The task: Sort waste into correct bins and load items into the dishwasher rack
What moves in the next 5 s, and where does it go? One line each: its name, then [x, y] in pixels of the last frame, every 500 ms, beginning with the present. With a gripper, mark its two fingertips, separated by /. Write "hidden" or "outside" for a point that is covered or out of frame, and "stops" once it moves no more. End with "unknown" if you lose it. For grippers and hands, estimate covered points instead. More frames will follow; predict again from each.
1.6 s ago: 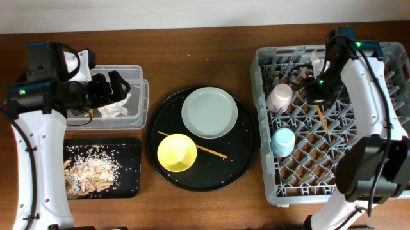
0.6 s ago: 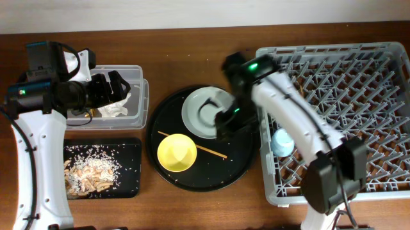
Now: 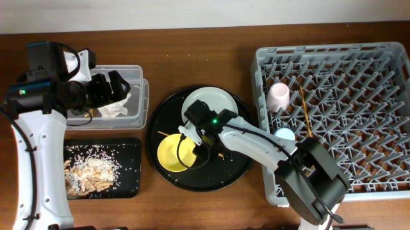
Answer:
wooden chopstick: [192, 144] [193, 143] [194, 141] [215, 123] [292, 84] [296, 102] [295, 105] stops
robot's right gripper: [202, 158]/[208, 149] [203, 156]/[209, 148] [208, 152]/[209, 152] [216, 132]/[216, 132] [306, 94]/[306, 94] [312, 100]/[314, 100] [260, 115]/[267, 115] [177, 157]/[186, 150] [162, 160]/[171, 153] [168, 167]/[173, 162] [163, 168]/[168, 162]

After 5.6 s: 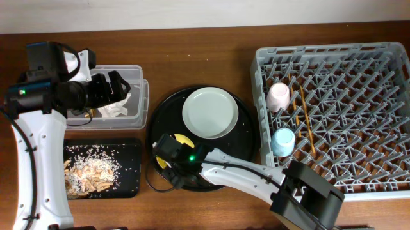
yellow bowl: [176, 152] [186, 148] [184, 148] [188, 144] [259, 106] [305, 78] [308, 76] [313, 81] [316, 86] stops
robot's right gripper: [174, 176]/[181, 169] [179, 170]/[190, 160] [169, 167]/[180, 156] [175, 166]/[175, 165] [241, 109]/[241, 109] [319, 69]/[319, 69] [309, 72]/[309, 72] [333, 78]/[332, 79] [363, 67]/[361, 70] [342, 68]/[352, 71] [310, 87]/[316, 87]

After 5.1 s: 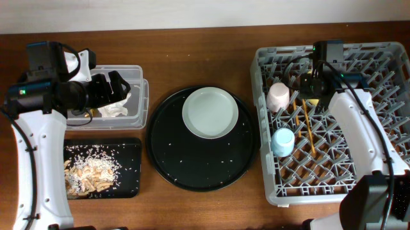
yellow bowl: [316, 87] [327, 93] [330, 94] [331, 93] [331, 93] [331, 93] [331, 93] [331, 93] [331, 93] hidden hidden
pale grey plate: [210, 112] [210, 112] [210, 112] [210, 112] [209, 113] [218, 117] [278, 120] [322, 121] [312, 113] [316, 113] [318, 114]
robot's right gripper: [314, 86]/[320, 86] [321, 90]/[329, 91] [244, 106]/[252, 105] [227, 115]/[238, 114] [231, 117]/[231, 117] [243, 101]/[243, 101] [352, 109]/[352, 109] [345, 99]/[345, 99] [312, 88]/[314, 87] [274, 80]/[309, 69] [253, 77]/[285, 76]

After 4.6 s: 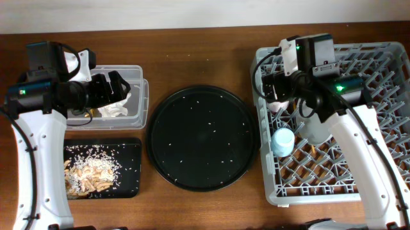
robot's left gripper: [99, 98]/[129, 87] [99, 98]/[129, 87] [99, 99]/[129, 87] [99, 99]/[129, 87] [99, 99]/[129, 87] [99, 99]/[129, 87] [115, 108]/[152, 108] [122, 133]/[156, 141] [121, 145]/[154, 149] stops
robot's right gripper: [264, 85]/[298, 74] [253, 77]/[285, 76] [328, 73]/[377, 72] [302, 130]/[337, 131] [290, 138]/[321, 139] stops

